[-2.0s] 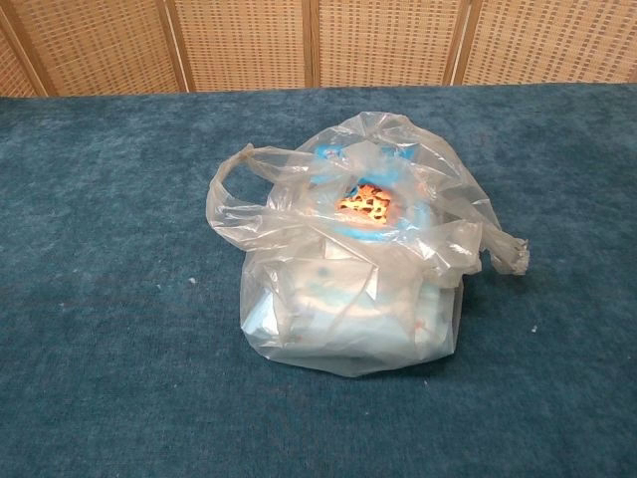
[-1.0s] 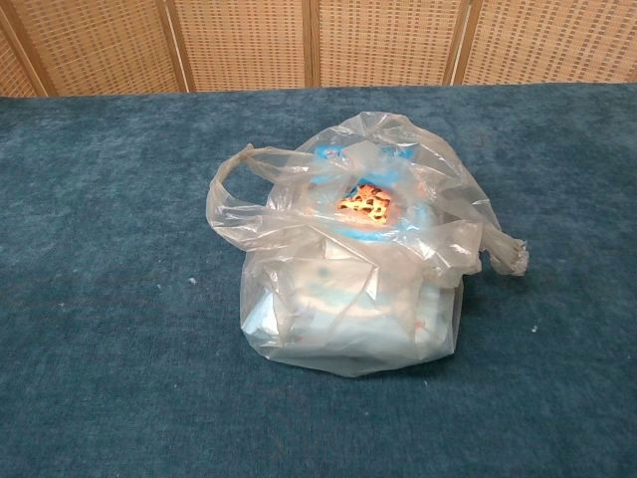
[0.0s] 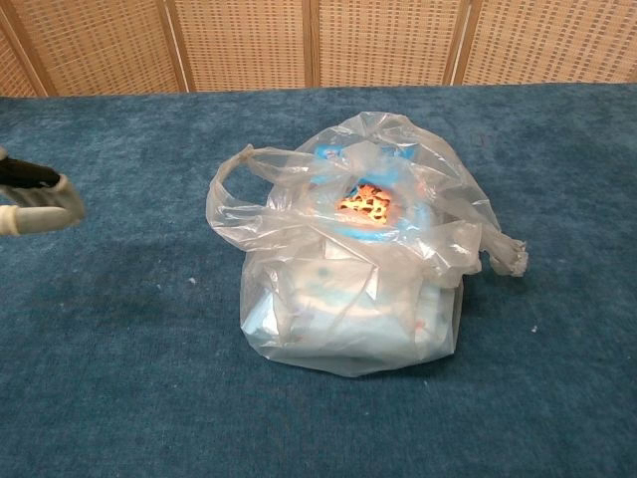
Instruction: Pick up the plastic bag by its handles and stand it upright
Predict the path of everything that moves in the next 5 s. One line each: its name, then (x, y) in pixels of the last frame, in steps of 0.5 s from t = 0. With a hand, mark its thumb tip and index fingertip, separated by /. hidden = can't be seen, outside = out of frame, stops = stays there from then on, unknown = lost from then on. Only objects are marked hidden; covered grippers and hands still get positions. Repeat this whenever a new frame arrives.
translucent plastic bag with groceries: (360, 244) (360, 244) (363, 243) (369, 240) (365, 228) (366, 220) (365, 219) (365, 219) (365, 219) (363, 221) (358, 231)
left robot hand: (78, 216)/(83, 209) (176, 209)/(186, 205) (271, 169)/(282, 197) (344, 72)/(371, 138) (320, 10)/(363, 107) (257, 0)/(325, 61) (204, 0)/(284, 59) (234, 0)/(327, 11) (174, 0)/(269, 68) (280, 6)/(336, 121) (268, 71)/(308, 164)

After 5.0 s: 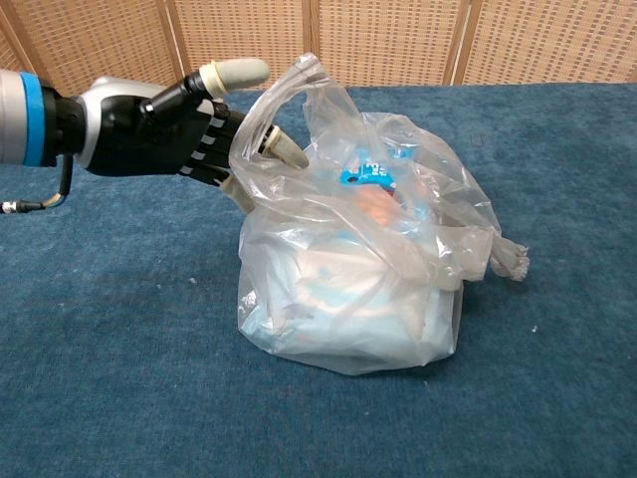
translucent plastic bag with groceries: (358, 231) (360, 229) (360, 229) (361, 231) (370, 232) (370, 219) (373, 216) (378, 211) (373, 204) (362, 187) (360, 172)
left robot hand: (268, 71)/(308, 164) (281, 0)/(336, 108) (305, 5)/(335, 119) (339, 38)/(351, 146) (448, 7)/(435, 126) (444, 0)/(452, 49) (471, 0)/(513, 10) (487, 0)/(541, 1) (415, 0)/(430, 10) (271, 0)/(299, 0) (230, 0)/(265, 0)

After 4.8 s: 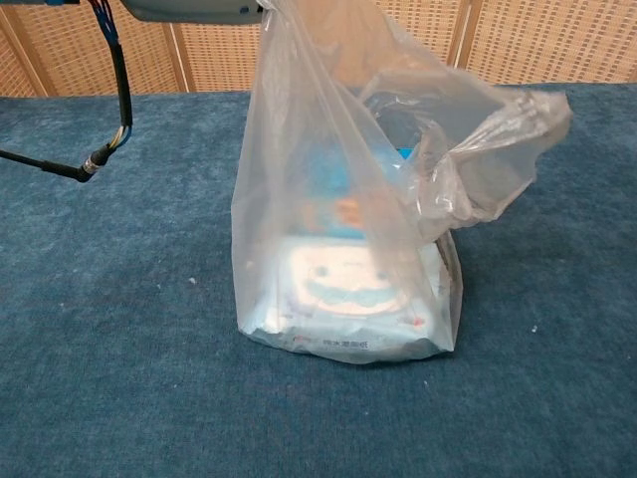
translucent plastic bag with groceries: (360, 175) (359, 169) (355, 176) (355, 188) (356, 196) (360, 189) (361, 188) (359, 190) (360, 185) stops
left robot hand: (239, 0)/(274, 0) (219, 0)/(254, 0) (185, 0)/(227, 0) (181, 9)/(227, 5) (193, 18)/(239, 11) (199, 18)/(244, 11) (200, 15)/(245, 9) (195, 10)/(241, 4) (204, 4)/(250, 1) (212, 0)/(257, 0) (218, 0)/(262, 0)
right robot hand: outside outside outside outside (568, 164)/(568, 34) (537, 110)/(539, 16) (545, 56)/(551, 0) (585, 99)/(581, 16) (578, 147)/(561, 20) (543, 163)/(518, 29) (501, 158)/(483, 23)

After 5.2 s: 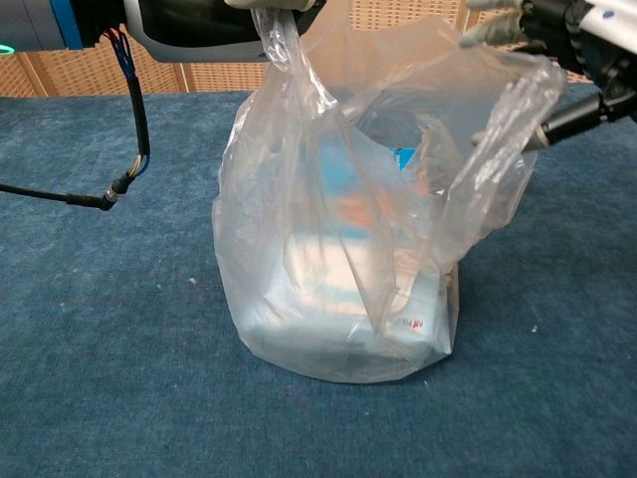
translucent plastic bag with groceries: (360, 183) (356, 183) (360, 175) (389, 165) (399, 160) (400, 159) (402, 159) (402, 159) (405, 159) stops
left robot hand: (225, 0)/(270, 0) (226, 1)/(271, 0) (217, 0)/(262, 0) outside outside outside outside outside (348, 0)/(418, 0) outside (368, 0)/(438, 0)
right robot hand: (472, 139)/(466, 3) (441, 80)/(442, 0) (480, 5)/(478, 0) outside outside outside outside outside outside outside outside

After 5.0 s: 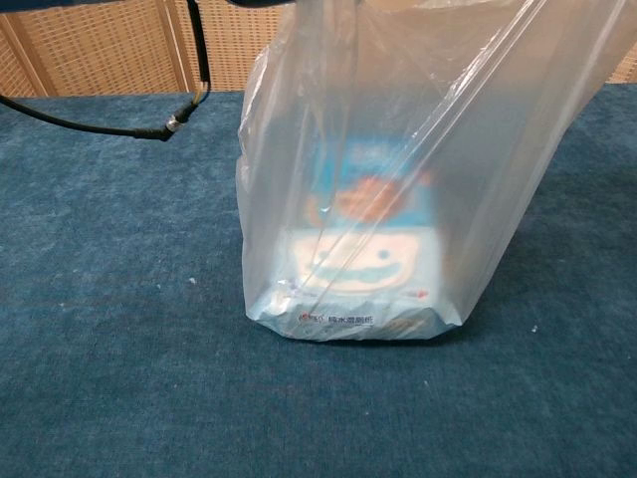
translucent plastic bag with groceries: (405, 154) (410, 159) (413, 164) (416, 166) (418, 169) (420, 171) (421, 171) (400, 173) (385, 174) (374, 171) (371, 164)
left robot hand: (368, 0)/(438, 0) (408, 0)/(483, 0) (454, 0)/(533, 0) (490, 0)/(569, 0) (521, 0)/(597, 0) (543, 0)/(618, 0) (547, 0)/(626, 0) (518, 0)/(582, 0) (468, 0)/(513, 0) outside outside

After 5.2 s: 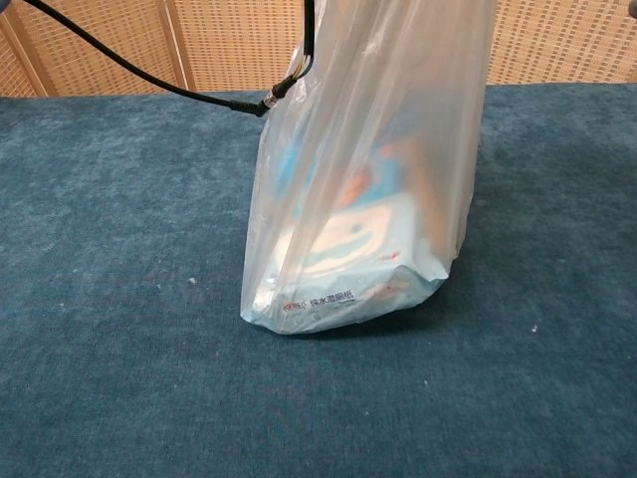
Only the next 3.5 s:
translucent plastic bag with groceries: (370, 161) (378, 169) (397, 177) (414, 179) (423, 174) (402, 176) (378, 171) (383, 140)
left robot hand: outside outside (448, 0)/(518, 0) (508, 0)/(562, 0) (535, 0)/(571, 0) outside outside outside

